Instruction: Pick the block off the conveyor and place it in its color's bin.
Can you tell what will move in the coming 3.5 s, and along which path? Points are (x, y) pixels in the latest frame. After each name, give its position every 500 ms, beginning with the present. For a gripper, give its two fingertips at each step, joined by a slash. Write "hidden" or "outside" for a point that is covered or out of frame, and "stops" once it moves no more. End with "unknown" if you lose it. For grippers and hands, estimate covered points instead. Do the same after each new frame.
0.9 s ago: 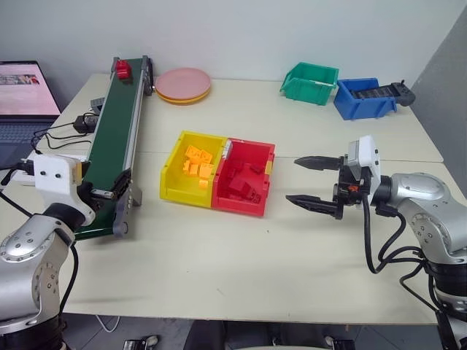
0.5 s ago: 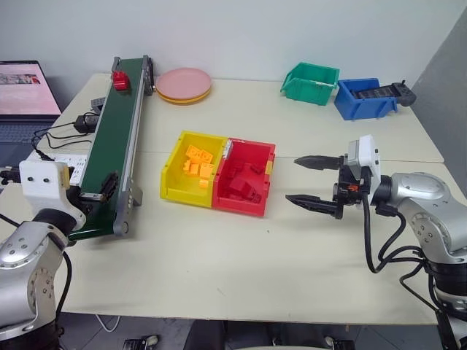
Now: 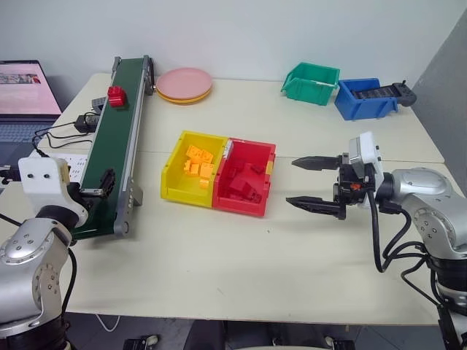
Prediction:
red toy block: (116, 96) (110, 114) (104, 137) (98, 162) (96, 182) (127, 151) (209, 156) (236, 169)
left gripper: (67, 167)/(112, 170) (62, 162)/(107, 163) (69, 159)/(110, 159) (75, 162)/(114, 162) (88, 177)/(111, 174) (125, 140)/(147, 143) (215, 141)/(228, 151) (244, 145)/(255, 158)
right gripper: (291, 163)/(285, 199) (288, 169)/(286, 208) (289, 172)/(288, 211) (288, 174)/(287, 214) (289, 171)/(288, 211) (294, 173)/(292, 214) (305, 172)/(303, 216) (311, 170)/(307, 214)

